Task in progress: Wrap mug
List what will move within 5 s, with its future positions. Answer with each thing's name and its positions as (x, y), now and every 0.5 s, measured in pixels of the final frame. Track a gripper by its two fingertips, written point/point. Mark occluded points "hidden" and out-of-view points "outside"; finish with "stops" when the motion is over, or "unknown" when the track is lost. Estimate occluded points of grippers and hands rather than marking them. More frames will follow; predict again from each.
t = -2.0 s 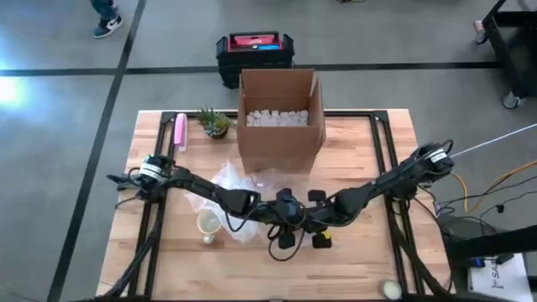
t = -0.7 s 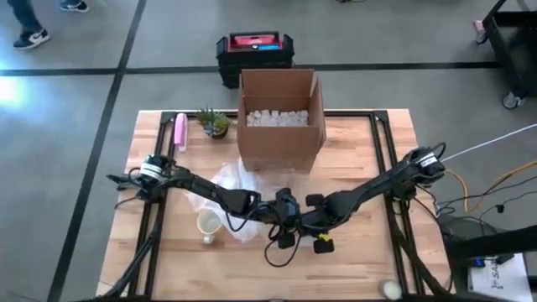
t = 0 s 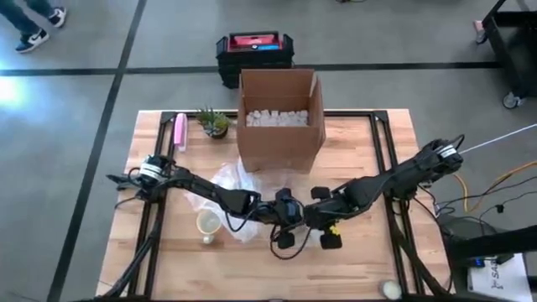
clear bubble wrap sheet: (284, 206) (284, 206) (284, 206) (286, 206) (288, 207) (289, 207) (289, 207) (289, 207) (293, 208) (303, 214) (310, 221)
left gripper: (305, 219)/(305, 223) (305, 219)/(305, 223) (304, 216)/(304, 226) (281, 204)/(284, 218) (262, 191)/(267, 208) (251, 180)/(257, 196) (252, 175)/(260, 188) (258, 174)/(262, 180) (275, 184)/(277, 187) (300, 211)/(300, 214) (308, 223)/(307, 226)
right gripper: (310, 221)/(311, 226) (310, 223)/(311, 227) (310, 221)/(311, 225) (330, 219)/(329, 223) (340, 218)/(338, 222) (336, 217)/(334, 221) (332, 214)/(330, 217) (331, 214)/(329, 217) (330, 215)/(329, 218) (333, 217)/(332, 221) (331, 219)/(330, 227)

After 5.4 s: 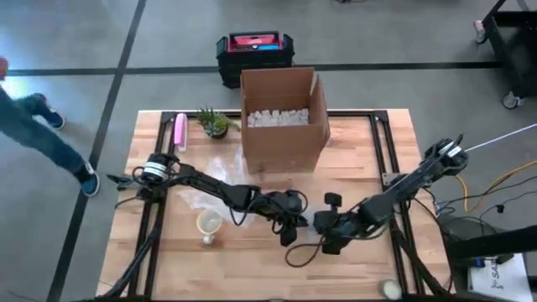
left gripper: (308, 222)/(307, 226) (306, 217)/(305, 226) (302, 215)/(300, 224) (300, 215)/(299, 224) (303, 218)/(302, 225) (305, 221)/(305, 227) (302, 219)/(301, 228) (292, 214)/(292, 228) (303, 222)/(303, 229) (308, 225)/(307, 229) (308, 225)/(307, 229)

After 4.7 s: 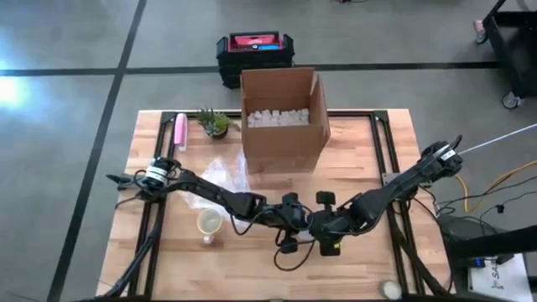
right gripper: (311, 224)/(311, 229) (312, 227)/(313, 232) (311, 226)/(311, 230) (310, 227)/(310, 232) (310, 227)/(310, 232) (313, 226)/(313, 231) (328, 218)/(328, 226) (334, 218)/(334, 230) (323, 224)/(324, 229) (316, 226)/(316, 230) (314, 227)/(315, 232)

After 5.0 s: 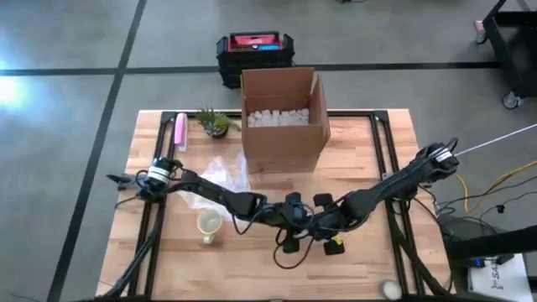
right gripper: (314, 227)/(315, 232) (314, 225)/(315, 229) (314, 227)/(315, 232) (312, 227)/(313, 232) (314, 226)/(315, 230) (329, 218)/(330, 227) (337, 216)/(337, 232) (338, 216)/(337, 234) (334, 221)/(333, 230) (328, 223)/(329, 228) (323, 225)/(324, 229)

